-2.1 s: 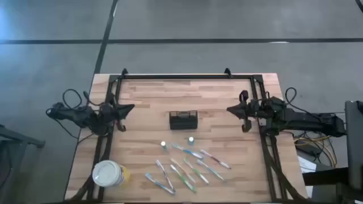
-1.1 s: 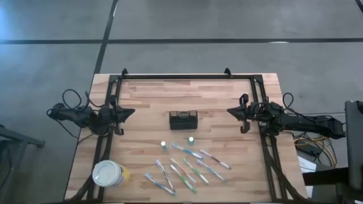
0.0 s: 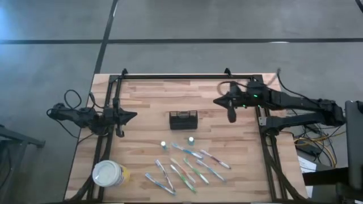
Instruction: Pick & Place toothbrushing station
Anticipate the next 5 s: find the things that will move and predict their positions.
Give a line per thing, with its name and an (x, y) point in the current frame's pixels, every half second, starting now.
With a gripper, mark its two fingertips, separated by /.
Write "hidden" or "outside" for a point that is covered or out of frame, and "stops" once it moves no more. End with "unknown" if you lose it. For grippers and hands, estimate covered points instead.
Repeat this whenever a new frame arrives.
teal toothpaste tube: (191, 141) (191, 141) hidden hidden hidden hidden hidden hidden hidden hidden (199, 127)
robot's right gripper: (212, 103)/(212, 102) (200, 119)/(200, 113) (194, 137)/(195, 130) (191, 142)/(192, 135) (190, 143)/(190, 136) (189, 144)/(189, 137) (190, 143)/(191, 137) (190, 143)/(190, 138) (190, 142)/(190, 139) (188, 137)/(188, 133) (212, 126)/(212, 122)

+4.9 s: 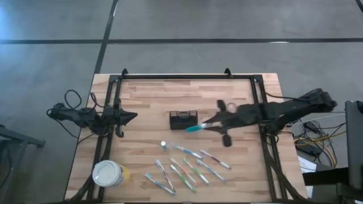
teal toothpaste tube: (196, 128) (215, 121) (214, 115) (206, 109) hidden hidden hidden hidden hidden hidden hidden
robot's right gripper: (205, 128)/(205, 124) (225, 120)/(225, 117) (224, 117)/(224, 114) (202, 110)/(203, 106) (186, 119)/(185, 116) (181, 118)/(181, 115) (180, 119)/(179, 116) (180, 122)/(179, 119) stops

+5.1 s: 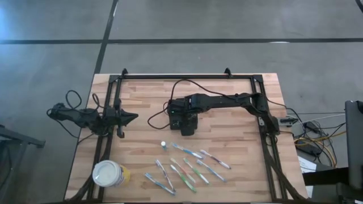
robot's right gripper: (179, 123)/(179, 120) (181, 122)/(181, 119) (181, 123)/(180, 119) (181, 124)/(180, 120) (180, 125)/(179, 119) (180, 122)/(179, 116) (181, 115)/(180, 109) (198, 117)/(198, 113) (213, 113)/(213, 113) (225, 114)/(225, 114) (226, 116)/(226, 116)

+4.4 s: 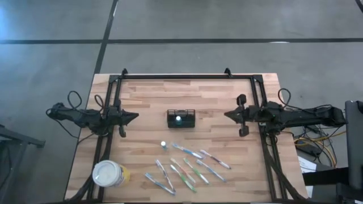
robot's left gripper: (139, 115)/(139, 115) (136, 109)/(136, 109) (148, 118)/(148, 118) (159, 134)/(157, 137) (169, 139)/(161, 144) (168, 142)/(160, 145) (169, 143)/(161, 146) (170, 142)/(163, 145) stops

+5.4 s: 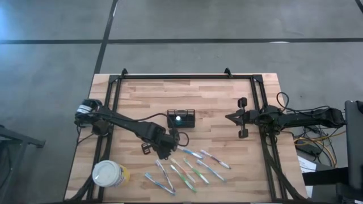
teal toothpaste tube: hidden (164, 150) (161, 144) (157, 139) (154, 133) (164, 116) (179, 116) (183, 116) (184, 117) (184, 118) hidden
robot's left gripper: (168, 144)/(165, 146) (165, 145)/(162, 147) (155, 132)/(153, 136) (148, 129)/(147, 133) (148, 127)/(147, 130) (158, 109)/(158, 113) (178, 111)/(177, 115) (181, 111)/(180, 114) (183, 111)/(182, 115) (184, 114)/(183, 117) (185, 116)/(184, 119)

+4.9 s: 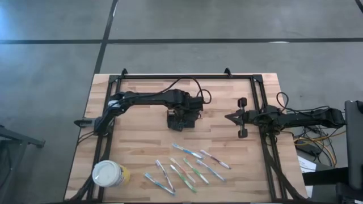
robot's left gripper: (185, 115)/(184, 119) (185, 117)/(184, 120) (187, 115)/(185, 121) (188, 116)/(185, 122) (188, 117)/(186, 123) (188, 116)/(185, 122) (188, 114)/(184, 121) (187, 111)/(183, 117) (175, 110)/(171, 117) (149, 109)/(149, 109) (142, 113)/(142, 113)

